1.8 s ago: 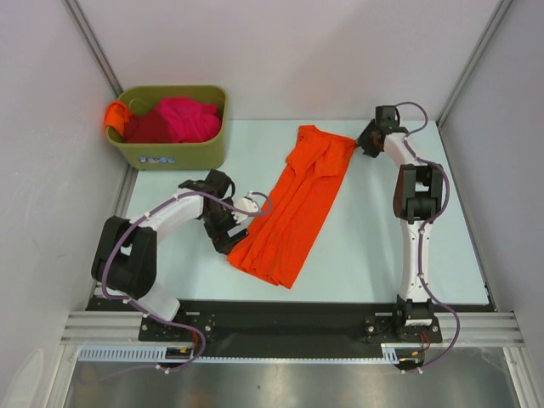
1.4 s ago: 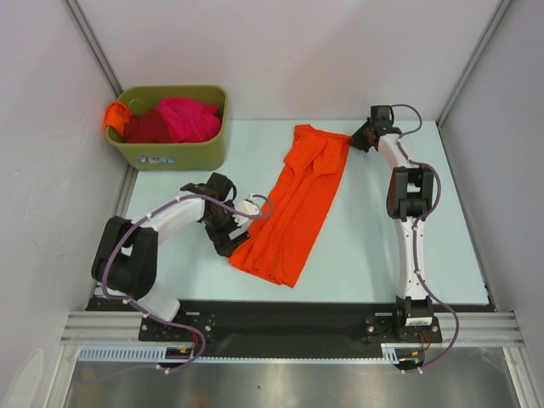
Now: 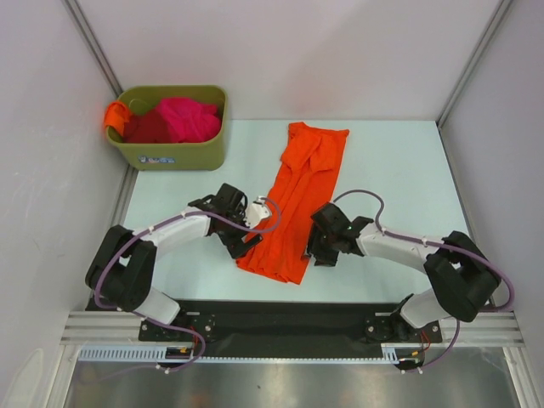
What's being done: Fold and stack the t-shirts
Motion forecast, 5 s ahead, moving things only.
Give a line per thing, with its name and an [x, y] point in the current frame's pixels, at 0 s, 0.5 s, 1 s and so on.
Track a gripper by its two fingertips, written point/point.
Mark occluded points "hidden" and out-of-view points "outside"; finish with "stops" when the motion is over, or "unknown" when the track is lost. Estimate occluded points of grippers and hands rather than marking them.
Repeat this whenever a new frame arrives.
orange t-shirt: [297, 204] [298, 204] [311, 209] [311, 209] [311, 209] [311, 203] [312, 188] [311, 179] stops
robot's left gripper: [232, 232]/[245, 254] [237, 239]/[248, 262] [264, 257]/[268, 283] [257, 247]/[255, 277] [281, 266]/[266, 289] [287, 275]/[287, 275] [295, 207]/[295, 207] [290, 187]/[290, 187] [285, 163]/[295, 178] [284, 170]/[291, 182] [287, 209]/[290, 226]
robot's right gripper: [303, 257]/[315, 262] [308, 264]/[308, 264] [341, 268]/[346, 270] [341, 265]/[354, 270] [336, 275]/[349, 279] [338, 277]/[338, 277] [338, 218]/[338, 218] [336, 193]/[336, 193] [345, 173]/[356, 178] [324, 191]/[326, 192] [333, 179]/[336, 180]

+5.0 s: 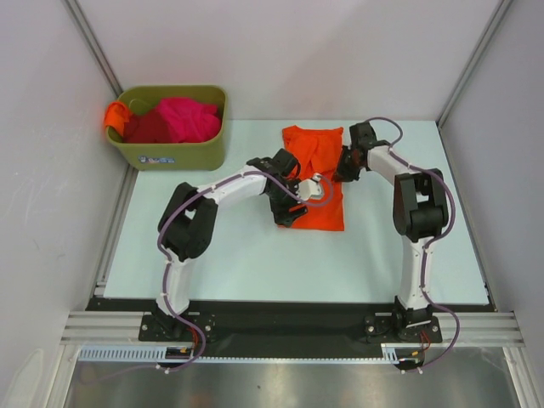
orange t-shirt: [311, 178] [311, 178] [311, 178] [306, 203] [297, 222] [295, 212] [297, 205] stops
robot's left gripper: [287, 209]/[290, 226] [282, 216]/[284, 233] [285, 220]/[285, 220] [273, 242]/[273, 242] [258, 257]/[258, 257] [266, 201]/[266, 201] [267, 184]/[269, 186] [254, 167]/[263, 172] [270, 201]/[275, 203] [267, 204]/[267, 204] [257, 200]/[268, 203]
robot's right gripper: [333, 179]/[336, 180] [339, 219]/[349, 223] [339, 226]/[339, 226] [342, 247]/[342, 247] [335, 255]/[335, 255] [332, 194]/[332, 194] [332, 179]/[332, 179] [335, 166]/[344, 170] [326, 194]/[340, 200] [318, 197]/[331, 204] [314, 196]/[325, 202]

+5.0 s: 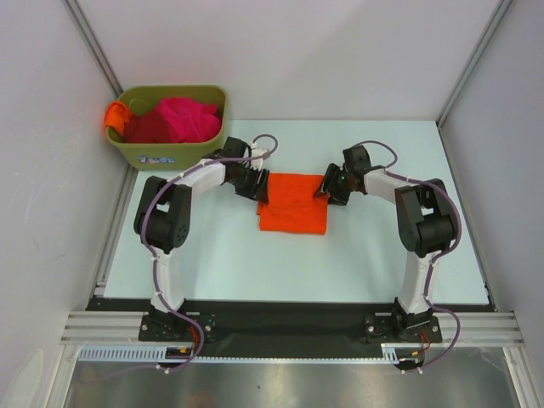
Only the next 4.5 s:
orange t-shirt: [293, 203] [302, 196] [331, 170] [368, 152] [398, 144] [412, 141] stops
robot's left gripper: [257, 199]/[268, 203] [249, 180]/[261, 184] [225, 166]/[238, 171] [220, 164]/[237, 172] [214, 158]/[232, 167] [215, 154]/[233, 164] [218, 155]/[235, 167] [208, 155]/[227, 167] [193, 203]/[214, 214] [188, 214]/[213, 227]
robot's right gripper: [314, 196]/[325, 202] [320, 198]/[320, 198] [345, 163]/[345, 163] [390, 150]/[390, 150] [420, 142]/[420, 142] [435, 138]/[438, 138] [418, 133]/[443, 131] [403, 130]/[431, 135] [360, 185]/[388, 192] [362, 213]/[388, 224]

